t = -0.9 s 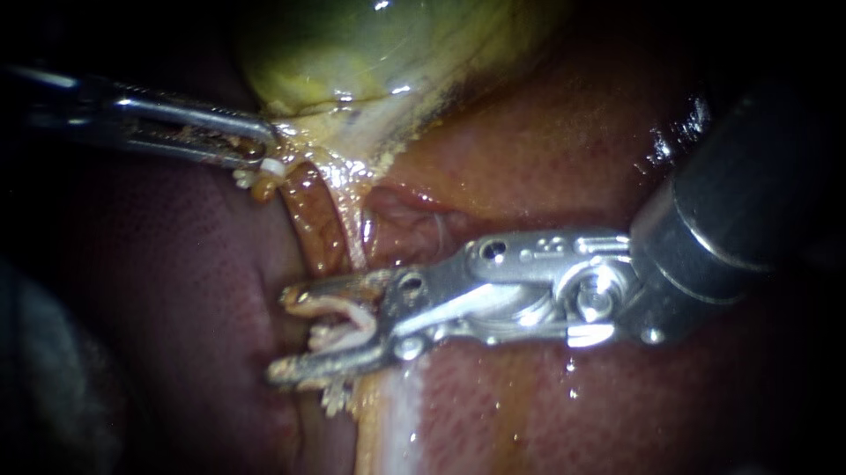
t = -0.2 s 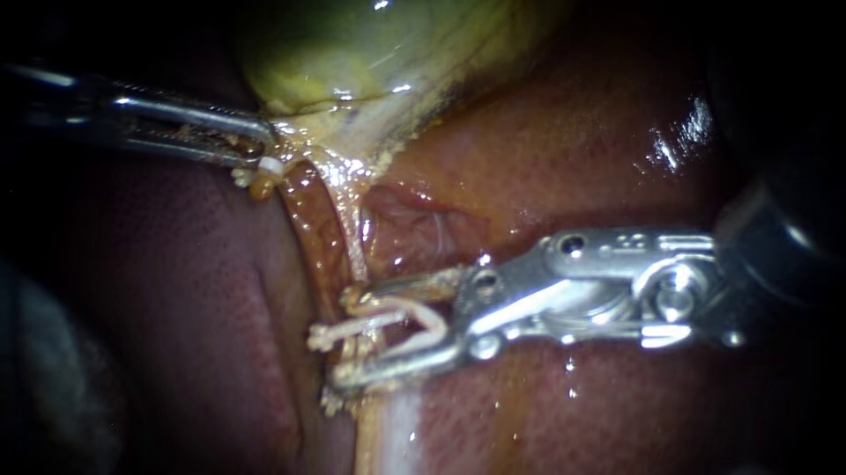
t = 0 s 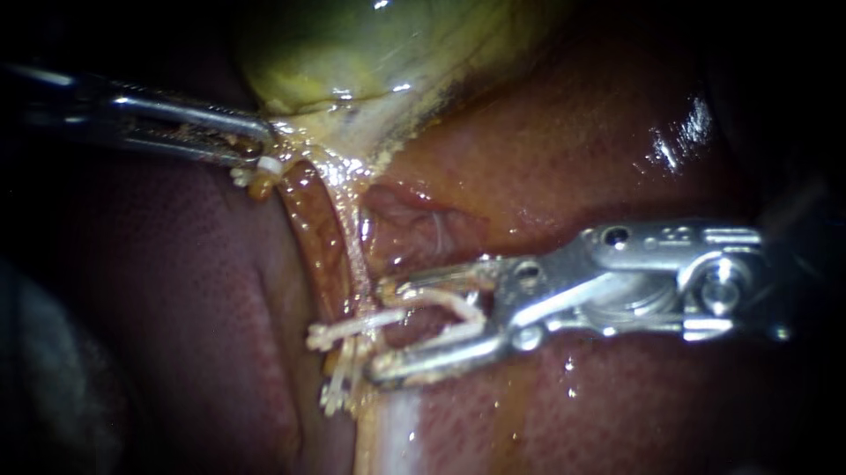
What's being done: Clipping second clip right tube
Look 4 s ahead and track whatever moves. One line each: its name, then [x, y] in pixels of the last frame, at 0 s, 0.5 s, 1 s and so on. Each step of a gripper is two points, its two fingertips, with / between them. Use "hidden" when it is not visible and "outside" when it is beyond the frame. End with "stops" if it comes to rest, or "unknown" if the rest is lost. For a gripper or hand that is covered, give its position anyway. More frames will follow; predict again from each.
white surgical clip: [432, 323] [471, 293] [438, 280] [402, 296] [361, 301] [342, 316] [328, 325] [317, 323] [317, 321]
right gripper: [381, 288]/[368, 375] [419, 261]/[411, 339] [394, 251]/[379, 317] [369, 269]/[348, 331] [324, 278]/[308, 334] [297, 294]/[287, 354] [276, 302]/[272, 363] [264, 313]/[262, 346] [266, 319]/[264, 330]

